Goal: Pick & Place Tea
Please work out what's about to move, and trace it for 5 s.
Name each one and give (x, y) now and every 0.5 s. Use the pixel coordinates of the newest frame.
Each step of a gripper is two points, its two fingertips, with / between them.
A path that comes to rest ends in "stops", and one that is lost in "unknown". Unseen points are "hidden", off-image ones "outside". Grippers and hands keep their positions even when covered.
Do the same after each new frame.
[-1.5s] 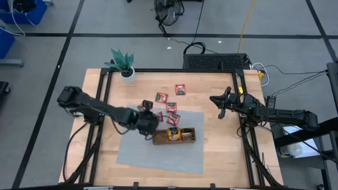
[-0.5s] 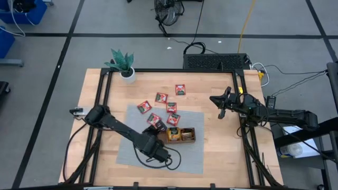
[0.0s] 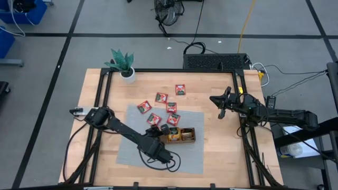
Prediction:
robot's left gripper: (155, 125)/(155, 125) (155, 128)/(155, 128) (158, 127)/(155, 129) (159, 127)/(154, 129) (160, 121)/(154, 125) (154, 118)/(157, 126) (160, 128)/(161, 136) (161, 130)/(161, 138) (160, 132)/(160, 140) (161, 131)/(161, 138) (163, 132)/(163, 139)

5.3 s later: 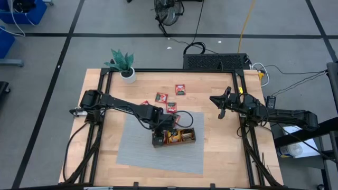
robot's left gripper: (162, 130)/(162, 138) (162, 131)/(162, 139) (160, 133)/(161, 140) (160, 137)/(160, 144) (162, 139)/(162, 142) (159, 135)/(159, 135) stops

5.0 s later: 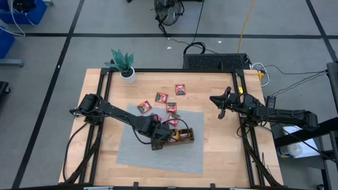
robot's left gripper: (159, 132)/(160, 133) (159, 126)/(160, 130) (158, 124)/(159, 129) (160, 138)/(160, 138) (160, 143)/(160, 143) (160, 142)/(160, 142) (157, 135)/(157, 135) (157, 135)/(157, 135) (155, 133)/(155, 133) (143, 110)/(144, 111) (149, 94)/(154, 100)

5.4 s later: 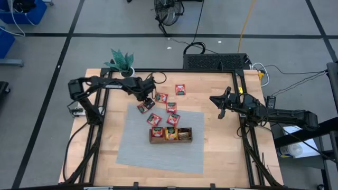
red tea bag: (144, 107) hidden hidden hidden hidden (148, 115) hidden hidden (146, 110) stops
robot's left gripper: (143, 99)/(148, 104) (147, 107)/(151, 113) (145, 116)/(148, 121) (144, 118)/(146, 123) (144, 120)/(145, 120) (143, 122)/(143, 122) (140, 118)/(140, 118) (141, 113)/(141, 113) (139, 106)/(142, 113) (140, 108)/(143, 114) (142, 111)/(143, 111)

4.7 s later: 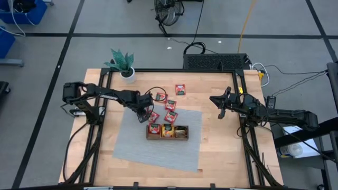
red tea bag: (146, 110) (146, 111) hidden (146, 110) (146, 110) (148, 112) hidden (154, 125) (152, 129) stops
robot's left gripper: (141, 109)/(143, 113) (143, 109)/(143, 109) (142, 105)/(145, 110) (140, 106)/(144, 113) (143, 109)/(143, 109) (147, 105)/(147, 105) (158, 112)/(158, 112) (154, 125)/(154, 125) (151, 127)/(151, 127) (156, 128)/(156, 128) (152, 128)/(152, 128)

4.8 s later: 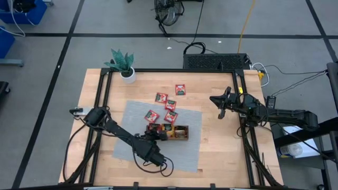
robot's left gripper: (155, 128)/(155, 128) (153, 126)/(151, 126) (154, 126)/(152, 127) (152, 126)/(152, 126) (155, 134)/(155, 135) (153, 134)/(153, 134) (154, 133)/(154, 133) (155, 132)/(155, 132) (161, 101)/(162, 102) (172, 75)/(177, 82) (163, 87)/(167, 92)

